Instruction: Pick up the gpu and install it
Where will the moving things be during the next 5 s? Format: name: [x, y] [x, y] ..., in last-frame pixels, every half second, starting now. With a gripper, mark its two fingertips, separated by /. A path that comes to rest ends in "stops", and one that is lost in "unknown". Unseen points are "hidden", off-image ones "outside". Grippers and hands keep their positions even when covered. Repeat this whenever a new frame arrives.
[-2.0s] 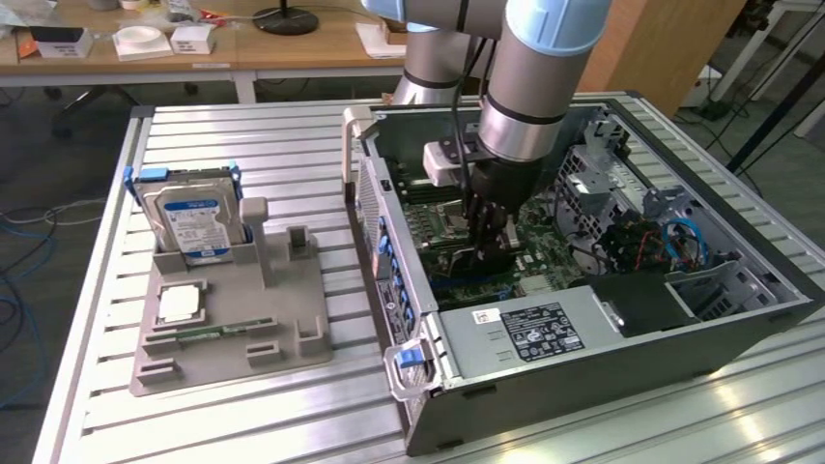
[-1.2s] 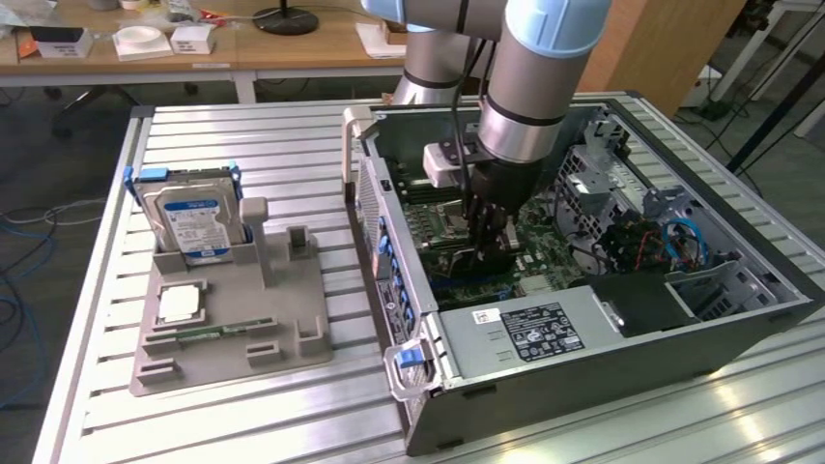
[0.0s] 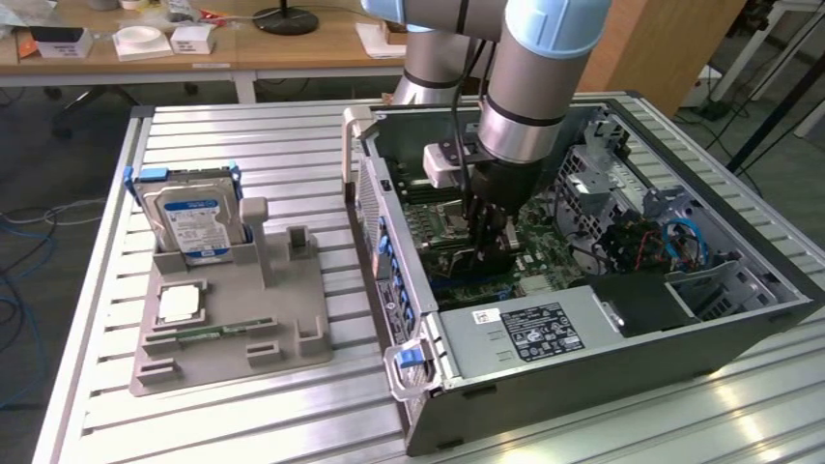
gripper: [471, 256]/[476, 265] [471, 256]/[476, 266] [469, 249]/[480, 272] [467, 244]/[482, 275] [468, 242]/[483, 272] [469, 238]/[484, 269] [470, 233]/[486, 264] [471, 230]/[487, 261] [471, 230]/[487, 261] [472, 231]/[487, 261] [474, 237]/[483, 256]

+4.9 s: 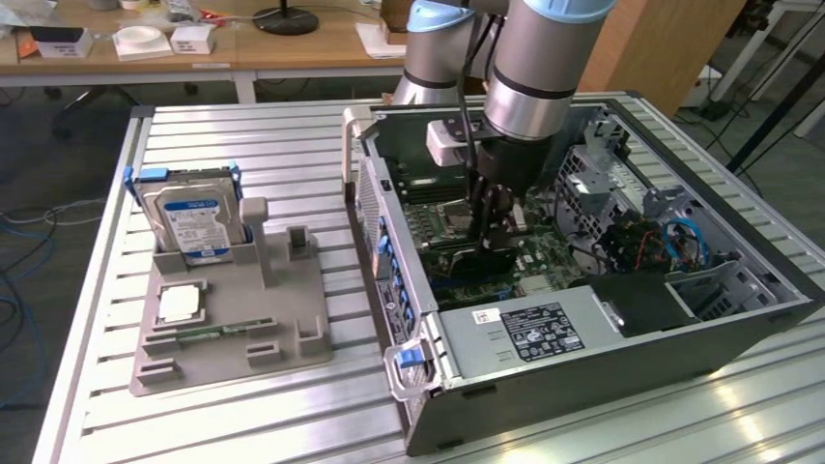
gripper: [474, 237]/[483, 256] [476, 243]/[481, 251] [478, 247]/[478, 247] [478, 247]/[478, 247] [478, 247]/[478, 247] [478, 247]/[478, 247] [473, 249]/[473, 250] stops

